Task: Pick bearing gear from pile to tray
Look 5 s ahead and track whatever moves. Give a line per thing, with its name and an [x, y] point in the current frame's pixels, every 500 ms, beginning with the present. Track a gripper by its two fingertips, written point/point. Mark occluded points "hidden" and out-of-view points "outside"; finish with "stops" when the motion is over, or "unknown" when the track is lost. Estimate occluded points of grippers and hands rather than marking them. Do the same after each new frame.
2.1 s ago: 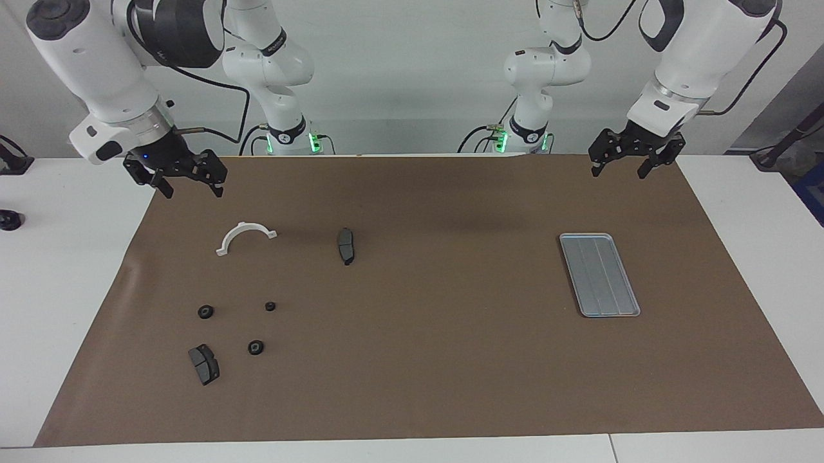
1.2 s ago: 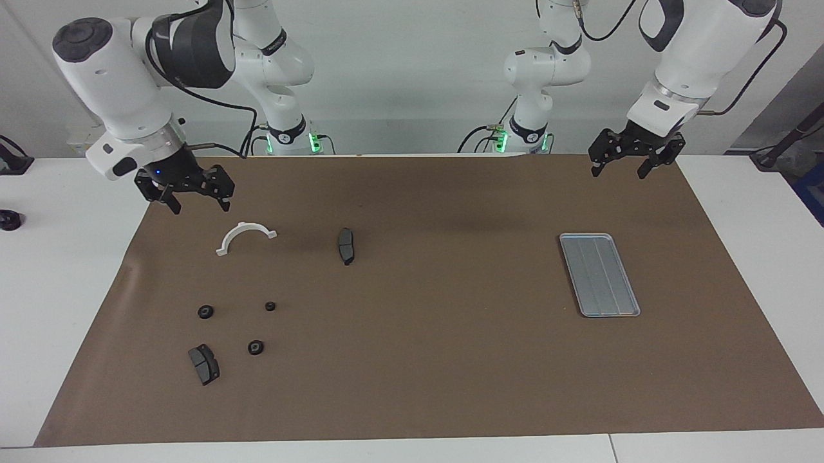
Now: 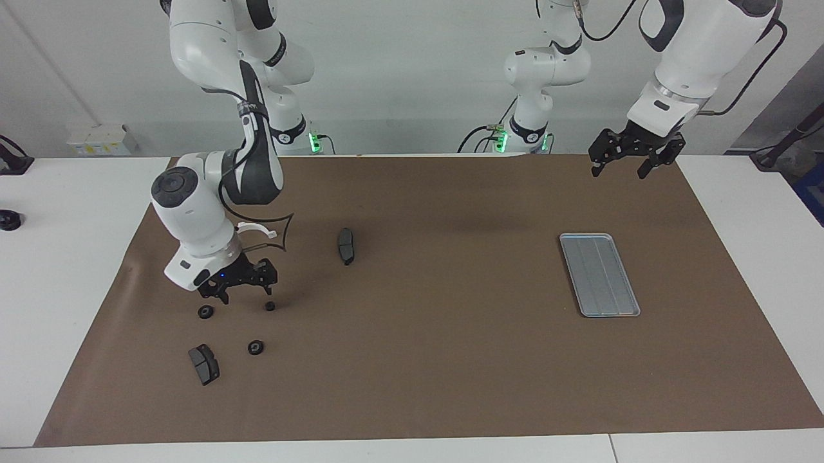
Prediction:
small black bearing gear: [270, 306] [270, 306] [270, 306] [270, 306] [270, 307] [287, 307] [334, 306] [433, 282] [468, 275] [479, 274] [479, 274]
robot's left gripper: [598, 172]/[641, 173] [598, 172]/[641, 173] [598, 172]/[641, 173] [598, 172]/[641, 173] [598, 172]/[641, 173] [598, 172]/[641, 173] [610, 180]/[653, 180] [605, 212]/[647, 212] [590, 234]/[630, 234] [584, 234]/[622, 232] [517, 256]/[551, 248]
robot's right gripper: [226, 300]/[266, 292] [250, 307]/[282, 301] [257, 306]/[281, 300] [261, 304]/[277, 301] [265, 304]/[273, 302] [264, 311]/[272, 309] [355, 299]/[363, 297] [435, 282]/[442, 278] [470, 264]/[477, 261] [472, 258]/[498, 246] [419, 297]/[451, 287]

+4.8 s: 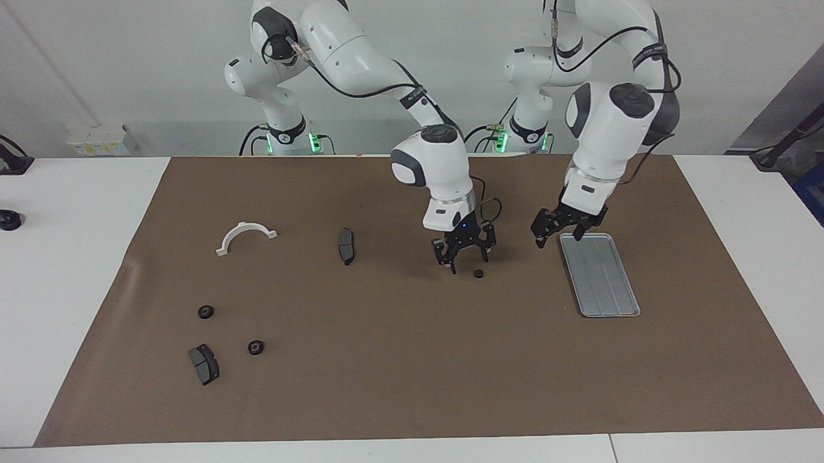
small black bearing gear: [479, 274] [479, 274] [479, 274] [478, 274] [477, 274] [489, 274] [540, 275] [581, 280] [608, 284] [604, 288] [604, 289]
black bearing gear: [256, 347] [256, 347] [256, 347] [256, 347] [256, 347] [256, 347] [258, 347] [268, 345] [290, 340] [357, 321] [435, 289]
robot's left gripper: [542, 246]/[577, 238] [488, 274]/[518, 263] [477, 283]/[492, 276] [475, 280]/[488, 274] [474, 279]/[485, 273] [478, 278]/[485, 275] [550, 274]/[559, 270] [624, 275]/[632, 273] [605, 289]/[614, 288] [599, 278]/[633, 275] [601, 254]/[640, 251]
robot's right gripper: [454, 273]/[484, 262] [359, 326]/[392, 316] [283, 351]/[318, 339] [224, 356]/[259, 346] [241, 354]/[273, 345] [240, 352]/[271, 345] [251, 350]/[270, 346] [252, 348]/[267, 345] [305, 341]/[320, 336] [401, 307]/[415, 301] [457, 281]/[470, 275]

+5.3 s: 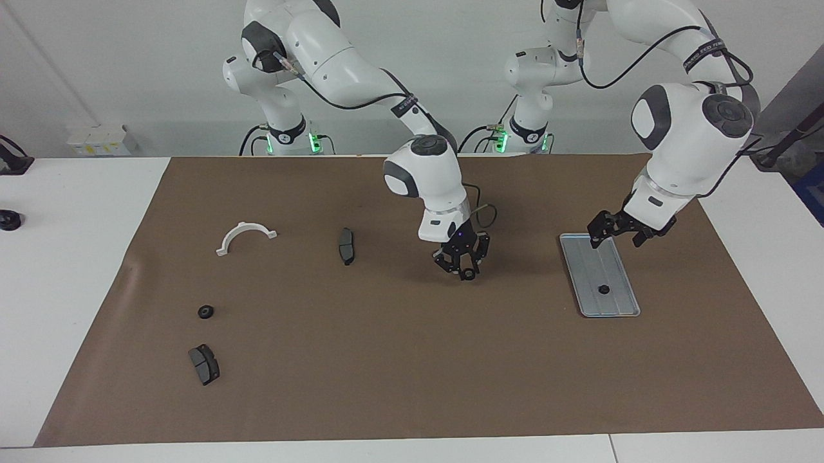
black bearing gear: [467, 274] [466, 283] [466, 283] [466, 283] [466, 283] [465, 283] [493, 279] [547, 268] [593, 256] [591, 254] [583, 256]
black bearing gear: [206, 311] [206, 311] [206, 311] [206, 311] [206, 311] [206, 311] [206, 311] [206, 311] [206, 312] [214, 313] [251, 313]
robot's left gripper: [593, 241]/[633, 240] [553, 254]/[589, 247] [481, 274]/[512, 261] [454, 287]/[481, 274] [457, 288]/[475, 279] [461, 288]/[473, 282] [474, 290]/[485, 284] [563, 265]/[575, 260] [591, 255]/[603, 253] [580, 253]/[592, 251] [580, 257]/[597, 254]
robot's right gripper: [464, 279]/[478, 273] [433, 303]/[457, 295] [323, 341]/[348, 336] [256, 337]/[280, 333] [194, 324]/[219, 317] [192, 312]/[215, 306] [193, 308]/[214, 303] [196, 311]/[213, 307] [197, 313]/[211, 310] [198, 313]/[212, 310] [255, 314]/[270, 309]

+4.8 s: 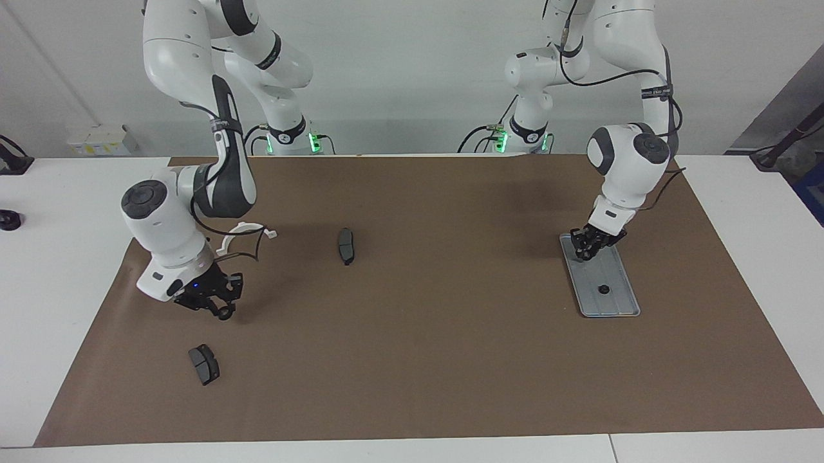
black bearing gear: [224, 313] [285, 313] [439, 266] [465, 273] [464, 314] [464, 314] [464, 314] [464, 314] [464, 314] [499, 312] [573, 279]
robot's left gripper: [582, 256]/[594, 254] [581, 256]/[611, 252] [592, 239]/[629, 236] [575, 238]/[612, 235] [568, 252]/[605, 248] [523, 286]/[555, 277] [462, 312]/[492, 300] [453, 317]/[474, 308] [461, 319]/[473, 314] [492, 319]/[504, 313] [581, 279]/[593, 275]
robot's right gripper: [220, 313]/[235, 308] [326, 309]/[340, 304] [427, 271]/[440, 265] [458, 280]/[471, 273] [457, 301]/[482, 289] [420, 296]/[453, 286] [305, 267]/[345, 260] [179, 226]/[224, 225] [144, 189]/[182, 188] [125, 178]/[169, 178] [122, 168]/[168, 169]

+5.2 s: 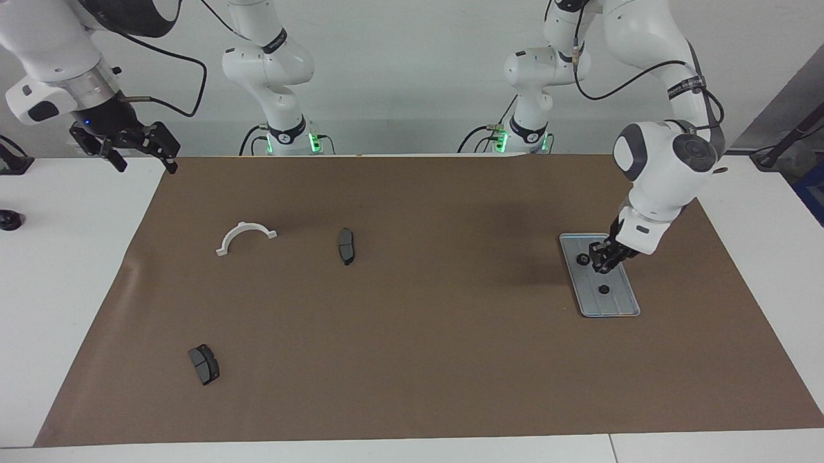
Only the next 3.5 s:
robot's left gripper: [601, 268]/[613, 266] [607, 257]/[619, 256] [597, 253]/[622, 251] [578, 245]/[613, 247] [556, 228]/[594, 229] [581, 202]/[622, 202] [609, 167]/[653, 166] [608, 177]/[653, 176]
robot's right gripper: [125, 168]/[172, 170] [175, 166]/[222, 168] [174, 168]/[222, 169] [154, 176]/[202, 180] [157, 181]/[206, 184] [159, 182]/[208, 185] [173, 200]/[222, 201] [180, 198]/[228, 197]

